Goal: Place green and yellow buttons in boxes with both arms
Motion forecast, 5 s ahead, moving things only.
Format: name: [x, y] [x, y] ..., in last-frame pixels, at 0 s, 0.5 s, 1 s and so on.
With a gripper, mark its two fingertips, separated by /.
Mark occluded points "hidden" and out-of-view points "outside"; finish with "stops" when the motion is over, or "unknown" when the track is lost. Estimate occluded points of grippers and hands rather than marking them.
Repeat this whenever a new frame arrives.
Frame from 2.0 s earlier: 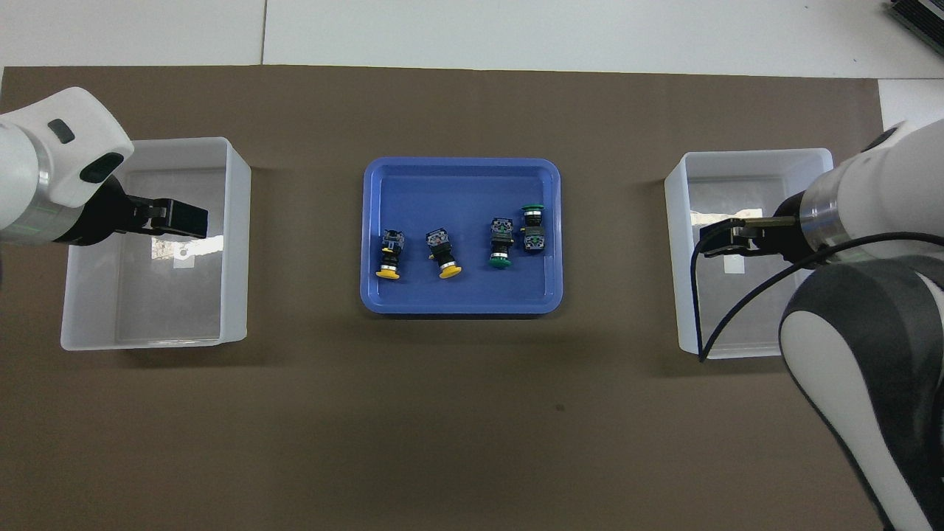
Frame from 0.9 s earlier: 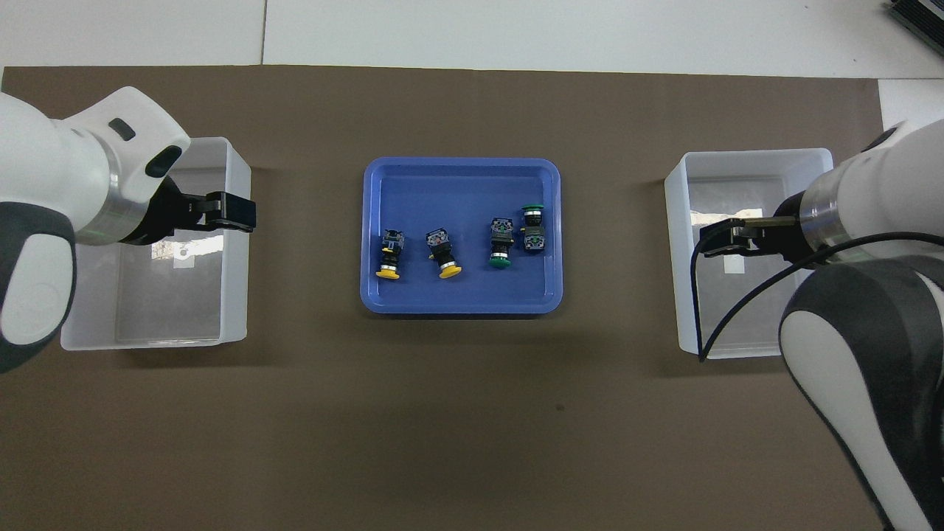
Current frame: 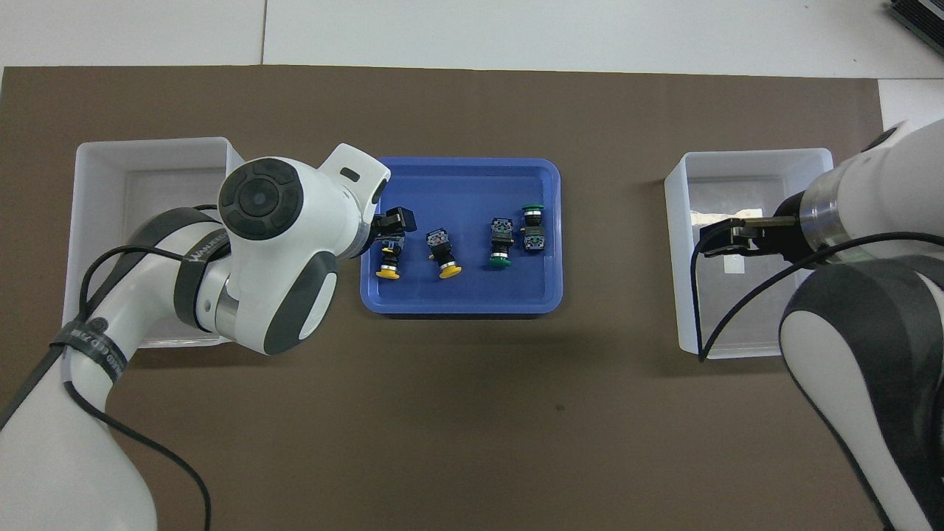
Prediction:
yellow push button: [389, 254] [389, 254] [389, 254] [393, 255] [402, 243] [337, 198] [237, 173] [179, 169] [161, 169] [163, 176] [175, 198]
robot's left gripper: [397, 227]/[342, 242] [426, 230]/[376, 246] [421, 228]/[376, 241] [412, 239]/[381, 246] [405, 236]/[387, 240] [357, 190]/[338, 195] [219, 168]/[198, 171] [182, 168]/[161, 170] [176, 166]/[155, 168] [179, 183]/[159, 185] [194, 196]/[175, 198]
robot's right gripper: [783, 251]/[710, 249] [783, 251]/[710, 249] [797, 249]/[724, 245] [726, 218]/[660, 219] [630, 215]/[573, 219] [569, 225]/[531, 230] [556, 229]/[519, 233] [550, 230]/[515, 234] [545, 231]/[513, 235] stops

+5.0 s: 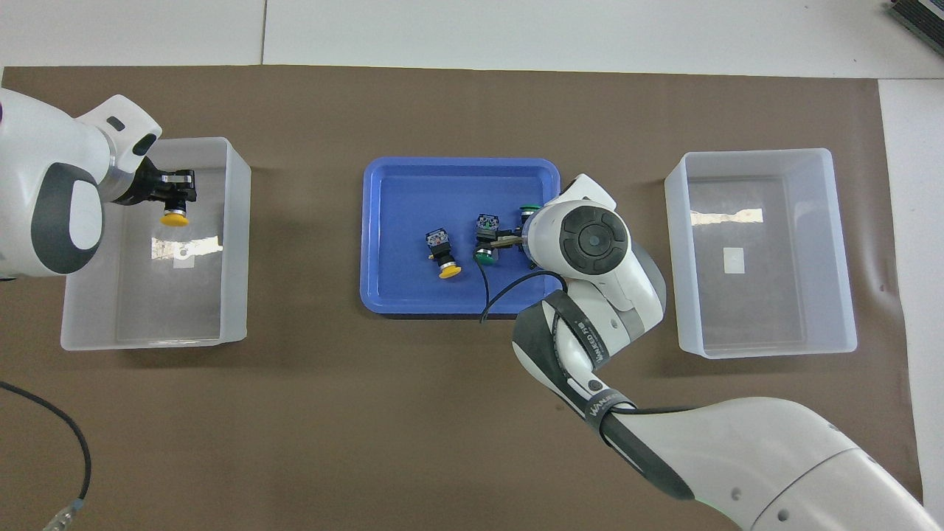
yellow push button: [175, 198] [194, 216] [199, 221] [199, 221] [199, 221] [199, 221] [199, 221] [199, 221] [199, 221] [199, 221] hidden
yellow push button: [443, 252] [443, 252] [443, 252] [443, 252] [443, 252] [443, 252] [443, 252] [443, 252] [443, 254] [443, 255] [406, 208]
green push button: [531, 227] [555, 206] [680, 195] [723, 223] [754, 262] [752, 273] [751, 274] [751, 274] hidden [751, 274] [751, 274]
robot's left gripper: [194, 196]/[175, 198] [207, 209]/[189, 210] [210, 212]/[191, 214] [210, 187]/[171, 189] [254, 184]/[212, 187] [350, 198]/[311, 203] [432, 208]/[399, 218] [451, 223]/[422, 234] [447, 236]/[423, 245] [446, 238]/[425, 247] [406, 190]/[383, 202]
robot's right gripper: [539, 234]/[518, 236] [557, 216]/[534, 216] [688, 204]/[662, 202] [762, 245]/[737, 244] [766, 277]/[744, 277] [794, 272]/[739, 270] [811, 229]/[748, 230] [764, 213]/[702, 215] [655, 201]/[595, 202] [575, 213]/[520, 208] [524, 230]/[474, 224]

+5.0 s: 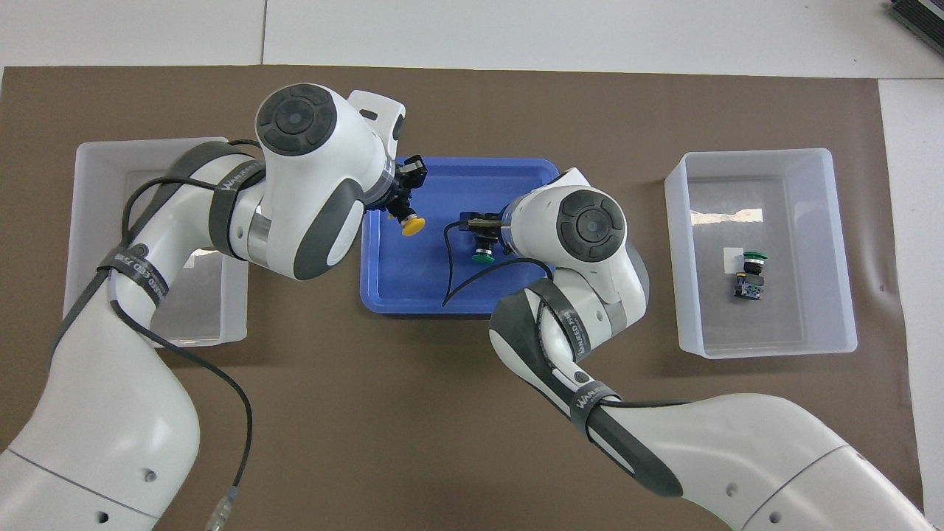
yellow push button: [406, 208] [265, 188] [157, 190] [137, 212] [137, 233] [149, 236] stops
green push button: [485, 239] [485, 239] [496, 232] [584, 203] [711, 222] [758, 252] [735, 264] [726, 271] stops
robot's left gripper: [406, 190]/[383, 202] [276, 174]/[251, 182] [169, 177]/[143, 178] [155, 200]/[130, 198] [153, 218]/[129, 215] [150, 198]/[108, 193] [139, 210]/[88, 210] [94, 227]/[32, 228] [110, 246]/[47, 248] [115, 239]/[49, 242] [123, 233]/[60, 237]
robot's right gripper: [524, 230]/[474, 224] [511, 240]/[469, 236] [509, 228]/[488, 225] [607, 201]/[583, 196] [729, 224]/[703, 225] [771, 250]/[747, 254] [742, 258]/[721, 264] [736, 266]/[716, 271] [765, 261]/[716, 273] [816, 226]/[756, 234] [857, 199]/[785, 201]

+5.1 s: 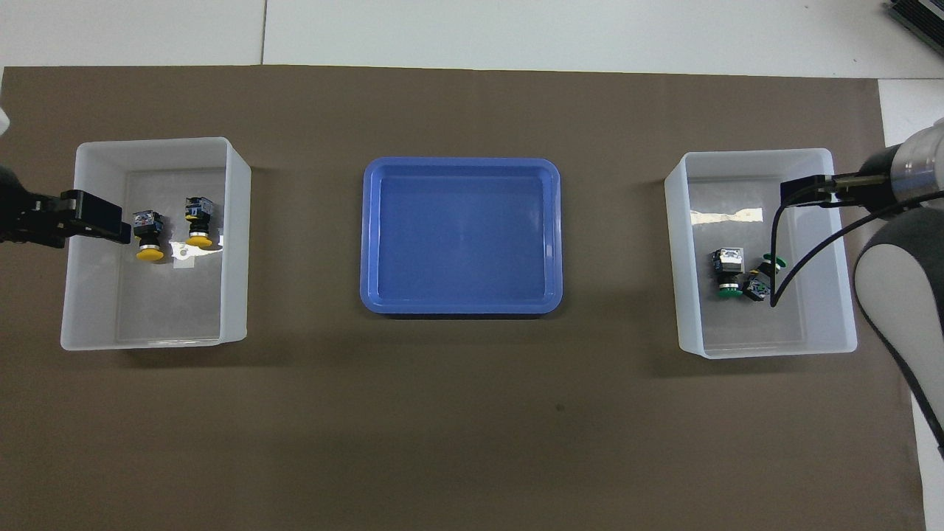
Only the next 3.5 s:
robot's left gripper: [122, 232]/[60, 237] [125, 230]/[52, 236] [127, 231]/[48, 235] [125, 231]/[46, 235] [125, 227]/[45, 231] [125, 223]/[44, 227] [141, 211]/[61, 212] [170, 216]/[90, 213]
robot's right gripper: [858, 197]/[786, 199] [881, 198]/[805, 199] [873, 201]/[796, 204] [884, 235]/[804, 238] [881, 247]/[804, 246] [875, 245]/[797, 244] stops

